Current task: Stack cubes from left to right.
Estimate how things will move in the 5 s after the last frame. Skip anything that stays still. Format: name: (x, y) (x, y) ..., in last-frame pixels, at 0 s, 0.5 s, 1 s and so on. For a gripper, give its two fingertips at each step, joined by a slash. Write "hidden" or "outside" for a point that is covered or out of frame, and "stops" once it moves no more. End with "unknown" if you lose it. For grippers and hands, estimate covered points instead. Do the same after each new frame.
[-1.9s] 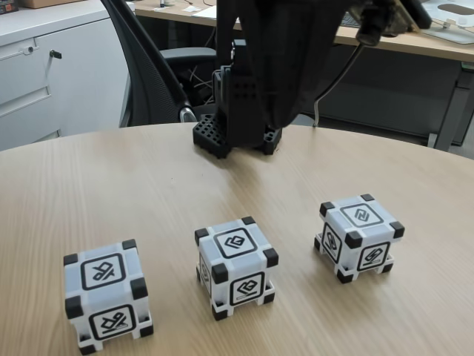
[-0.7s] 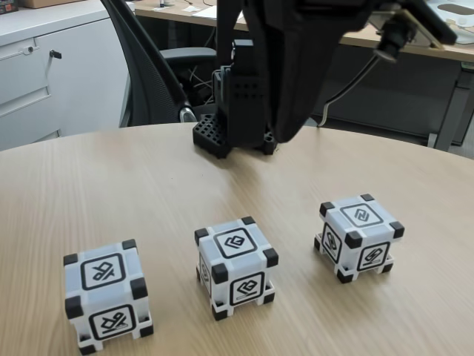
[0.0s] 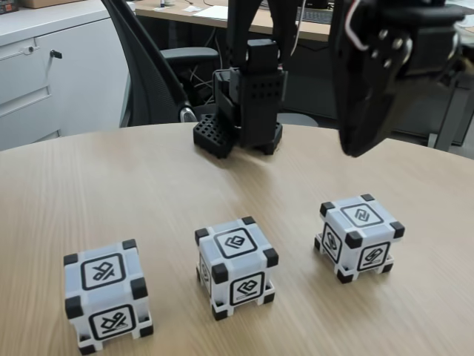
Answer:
white cube with black corners: (359, 237) (359, 237) (359, 237) (359, 237) (359, 237) (361, 239) (362, 240) (364, 241) (356, 237) (358, 236) (397, 177)
gripper: (353, 158)/(353, 158) (347, 163)/(372, 181) (344, 163)/(398, 209) (319, 173)/(357, 228) (318, 196)/(349, 255) (324, 217)/(356, 276) (348, 216)/(383, 270) (345, 219)/(376, 271) (339, 225)/(361, 267) (342, 224)/(360, 259) (377, 178)/(408, 203)

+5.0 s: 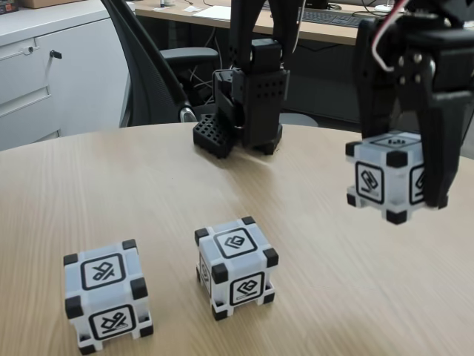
white cube with black corners: (397, 177) (324, 179) (205, 173) (112, 166) (78, 174) (67, 207) (56, 230) (58, 234) (76, 234) (94, 234) (107, 235)
gripper: (377, 178)/(408, 203) (319, 181)/(339, 207) (196, 180)/(190, 207) (141, 171)/(122, 196) (104, 180)/(76, 205) (109, 198)/(80, 229) (86, 236)/(52, 270) (88, 235)/(51, 268) (103, 224)/(70, 257) (138, 233)/(111, 269) (143, 233)/(117, 269)

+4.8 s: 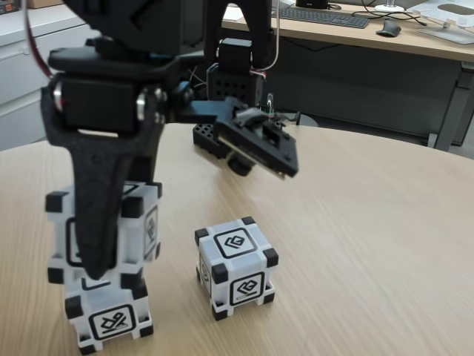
white cube with black corners: (104, 234) (112, 235) (117, 232) (112, 221) (96, 217) (96, 218) (100, 228) (104, 237) stops
gripper: (137, 233)/(109, 268) (150, 233)/(126, 270) (149, 233)/(128, 269) (146, 220)/(126, 254) (129, 215)/(105, 248) (127, 214)/(104, 248) (125, 215)/(103, 253) (124, 214)/(92, 272) (128, 212)/(97, 274) (161, 194)/(148, 257) (183, 197)/(188, 263)

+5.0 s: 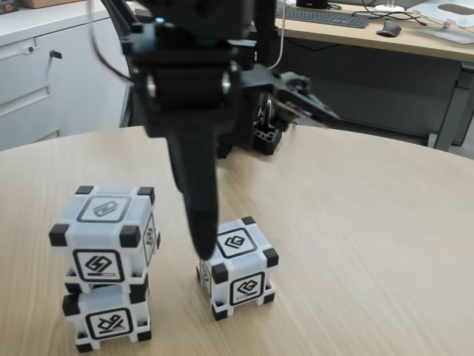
white cube with black corners: (236, 267) (236, 267) (236, 267) (236, 267) (236, 267) (236, 267) (230, 264) (227, 257) (228, 258) (231, 268) (231, 270)
gripper: (183, 197)/(188, 263) (227, 202)/(252, 268) (231, 189)/(253, 255) (227, 199)/(246, 267) (227, 210)/(245, 281) (227, 221)/(243, 293) (219, 223)/(231, 290) (219, 224)/(229, 277) (214, 237)/(223, 279) (214, 242)/(223, 285) (213, 244)/(227, 305)

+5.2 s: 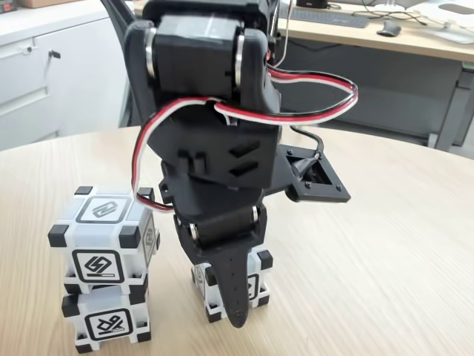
white cube with black corners: (231, 270) (230, 270) (230, 268) (226, 249) (248, 213) (285, 154) (255, 116) (162, 95) (93, 101) (69, 106) (76, 109)
gripper: (215, 248)/(228, 308) (219, 253)/(232, 306) (219, 256)/(231, 295) (213, 244)/(223, 283) (230, 210)/(239, 245) (281, 166)/(298, 189) (276, 134)/(294, 147) (167, 127)/(156, 138) (98, 113)/(69, 122) (97, 127)/(63, 140) (99, 128)/(60, 140)

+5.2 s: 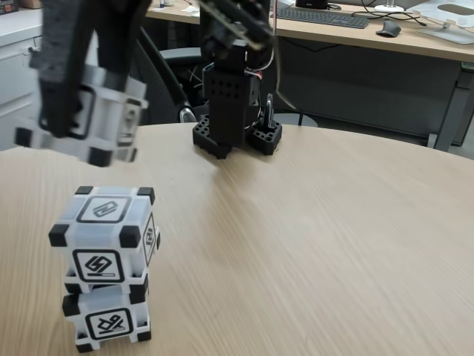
white cube with black corners: (81, 111) (97, 113) (102, 136) (103, 140) (97, 153) (90, 171) stops
gripper: (109, 131)/(75, 144) (123, 135)/(95, 150) (126, 152)/(102, 172) (125, 152)/(103, 172) (122, 151)/(98, 174) (121, 149)/(88, 183) (123, 146)/(85, 192) (158, 157)/(138, 212) (190, 174)/(186, 229) (255, 178)/(257, 182) (267, 132)/(267, 132)

